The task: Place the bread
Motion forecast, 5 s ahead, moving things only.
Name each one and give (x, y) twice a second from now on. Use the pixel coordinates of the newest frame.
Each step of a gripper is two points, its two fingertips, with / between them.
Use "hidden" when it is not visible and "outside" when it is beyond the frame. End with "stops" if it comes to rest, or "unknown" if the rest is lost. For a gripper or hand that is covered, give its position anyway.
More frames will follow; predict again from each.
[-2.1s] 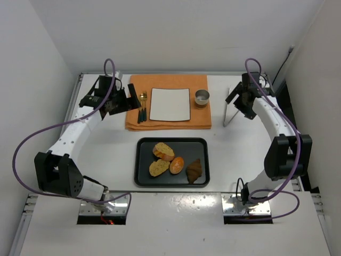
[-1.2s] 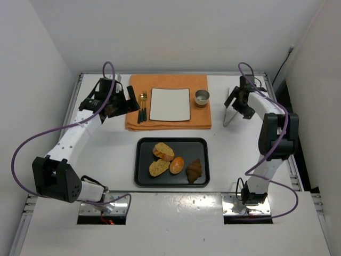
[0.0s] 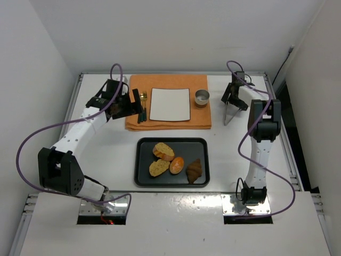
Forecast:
metal tongs: (232, 107) (233, 108) (232, 111) (230, 118) (217, 154) (216, 165) (209, 166) (201, 155) (181, 115) (173, 99) (173, 99)
brown croissant: (194, 171) (194, 171) (194, 171) (194, 171) (194, 171) (194, 171) (194, 171) (189, 160) (171, 114) (165, 97) (166, 97)
robot's left gripper: (126, 115)/(143, 111) (127, 115)/(144, 112) (127, 114)/(144, 110) (126, 110)/(144, 106) (124, 107)/(142, 103) (124, 107)/(142, 103) (126, 107)/(143, 103) (127, 107)/(144, 103) (126, 111)/(144, 107) (113, 123)/(130, 117) (112, 123)/(130, 117)
robot's right gripper: (227, 104)/(242, 110) (227, 106)/(241, 112) (231, 110)/(238, 113) (224, 123)/(232, 125) (214, 158)/(223, 158) (211, 169)/(222, 167) (206, 170)/(216, 166) (201, 158)/(209, 155) (178, 114)/(187, 112) (174, 99)/(181, 98) (170, 100)/(181, 98)

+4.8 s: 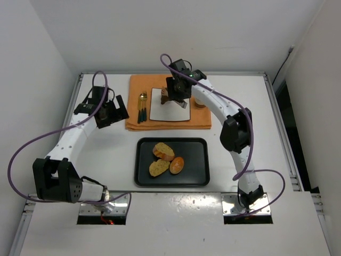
metal tongs: (174, 98) (173, 99) (187, 94) (200, 96) (201, 97) (200, 98) (200, 98) (198, 103) (187, 125) (181, 147) (179, 152)
robot's left gripper: (110, 124)/(127, 117) (115, 123)/(133, 118) (136, 140)/(153, 139) (145, 164)/(161, 166) (154, 166)/(155, 166) (150, 166)/(157, 167) (147, 163)/(160, 165) (121, 144)/(136, 138) stops
robot's right gripper: (171, 99)/(181, 98) (169, 101)/(182, 100) (182, 95)/(196, 94) (198, 97)/(213, 96) (198, 97)/(212, 96) (197, 98)/(212, 97) (197, 98)/(212, 98) (197, 99)/(212, 98) (185, 122)/(198, 119) (179, 152)/(190, 146) (176, 156)/(186, 149)

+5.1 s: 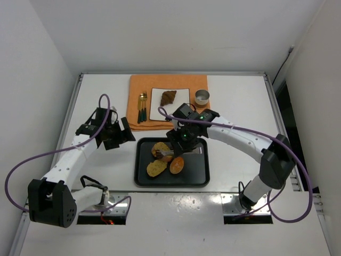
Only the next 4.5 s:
metal tongs: (178, 152) (182, 144) (182, 136) (183, 125) (184, 106) (184, 107) (198, 97) (229, 87) (241, 101) (236, 110)
thick crusty bread slice: (162, 152) (164, 144) (163, 132) (168, 120) (178, 98) hidden (182, 106) stops
robot's left gripper: (119, 145)/(134, 139) (119, 145)/(134, 139) (119, 145)/(134, 139) (118, 145)/(134, 139) (118, 145)/(133, 139) (118, 145)/(133, 139) (118, 145)/(133, 139) (118, 141)/(133, 135) (119, 137)/(134, 131) (119, 136)/(134, 129)
robot's right gripper: (176, 155)/(185, 150) (179, 148)/(186, 143) (178, 137)/(186, 133) (182, 130)/(190, 126) (184, 106)/(192, 103) (181, 112)/(192, 110) (183, 107)/(194, 106) (226, 87)/(238, 90) (236, 104)/(248, 110) (233, 95)/(250, 103)

